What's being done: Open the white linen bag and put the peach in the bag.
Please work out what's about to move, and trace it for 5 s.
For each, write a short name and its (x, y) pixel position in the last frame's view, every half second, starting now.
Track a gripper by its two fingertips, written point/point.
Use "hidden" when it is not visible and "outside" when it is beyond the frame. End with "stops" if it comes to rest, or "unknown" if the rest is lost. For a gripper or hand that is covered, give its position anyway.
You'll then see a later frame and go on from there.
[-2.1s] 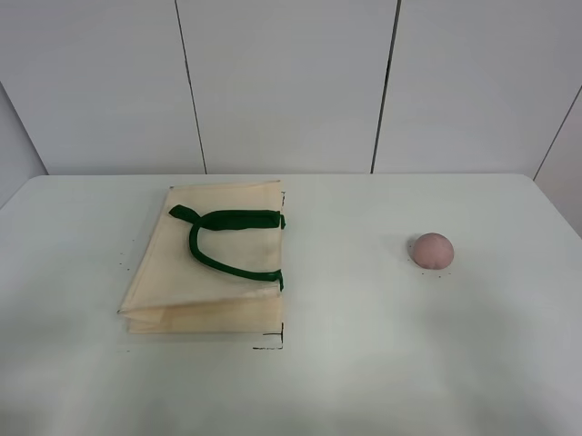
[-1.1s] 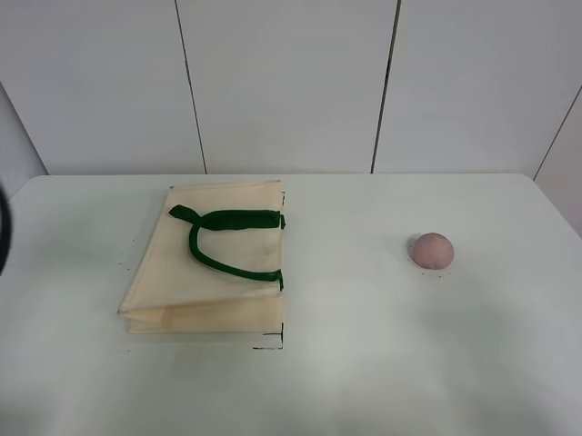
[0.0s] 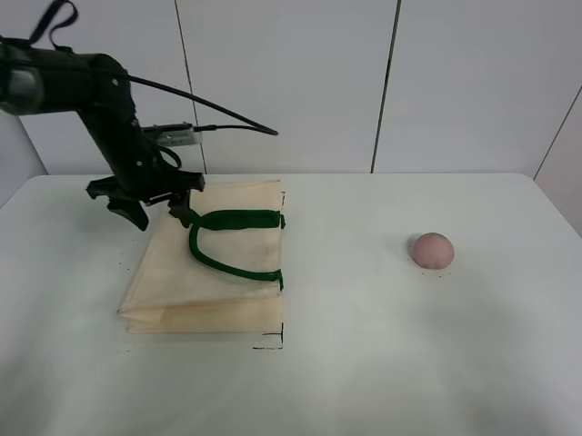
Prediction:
white linen bag with green handles: (210, 259) (210, 259) (210, 259) (210, 259) (210, 259) (209, 257) (205, 245) (200, 236) stops
left gripper: (144, 230)/(187, 227) (175, 236)/(215, 237) (171, 250)/(208, 249) (175, 248)/(211, 247) (195, 253)/(204, 253) (188, 209)/(196, 209) (174, 107)/(183, 108) (165, 80)/(174, 81) stops
right gripper: outside outside outside outside outside outside outside outside (452, 231)/(519, 227) (403, 237)/(456, 233) (404, 254)/(454, 251)

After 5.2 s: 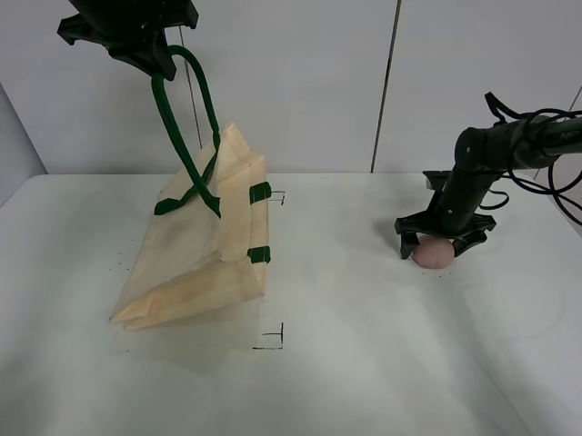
pink peach: (433, 251) (429, 232) (330, 151) (292, 173) (255, 194) (223, 214) (216, 225) (216, 233) stops
right gripper: (404, 259)/(454, 256) (419, 233)/(429, 227) (317, 154)/(325, 148) (278, 175)/(285, 169) (239, 195)/(246, 190) (207, 214)/(213, 208) (201, 227)/(207, 220) (258, 232)/(295, 221) (362, 216)/(412, 209) (423, 208)/(477, 207) (447, 200)/(509, 198)

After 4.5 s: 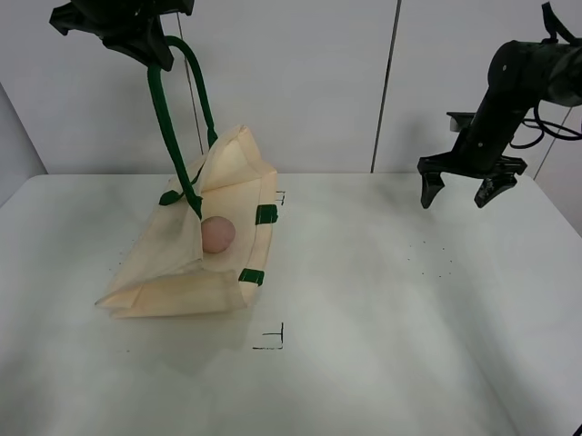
white linen bag with green handles: (196, 234) (196, 234) (196, 234) (196, 234) (197, 240) (198, 247) (199, 254) stops
left gripper: (160, 69)/(169, 70) (160, 69)/(169, 70) (160, 69)/(169, 70) (160, 69)/(169, 70) (169, 93)/(178, 94) (180, 121)/(189, 122) (190, 149)/(199, 150) (188, 181)/(211, 183) (167, 197)/(199, 198) (126, 195)/(162, 195) (86, 194)/(124, 192)
right gripper: (425, 208)/(479, 207) (448, 200)/(510, 197) (525, 299)/(572, 295) (575, 371)/(580, 369) outside outside outside outside outside outside outside

